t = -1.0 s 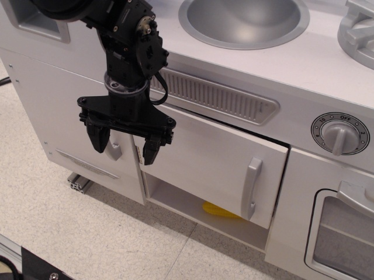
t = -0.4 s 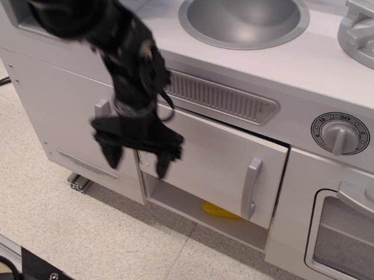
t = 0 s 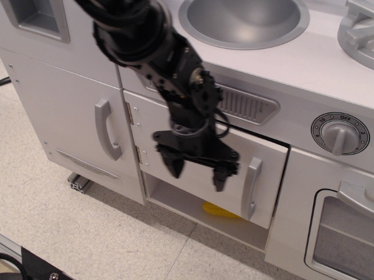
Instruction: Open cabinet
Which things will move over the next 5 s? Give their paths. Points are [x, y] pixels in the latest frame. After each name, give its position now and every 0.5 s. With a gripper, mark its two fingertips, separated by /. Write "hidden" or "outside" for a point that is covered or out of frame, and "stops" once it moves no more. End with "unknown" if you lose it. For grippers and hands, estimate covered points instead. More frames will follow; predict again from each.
white cabinet door with gray handle: [205, 159] [205, 159] [205, 159] [204, 161] [198, 170] [196, 173] [196, 173] [195, 174] [191, 178] [151, 194] [96, 197]
black two-finger gripper: [176, 177]/[219, 191] [204, 182]/[245, 197] [226, 189]/[258, 202] [235, 196]/[251, 201] [211, 209]/[224, 215] [188, 202]/[205, 208] [202, 151]/[247, 166] [226, 154]/[270, 169] [230, 173]/[269, 189] [172, 192]/[210, 213] [130, 180]/[167, 197]

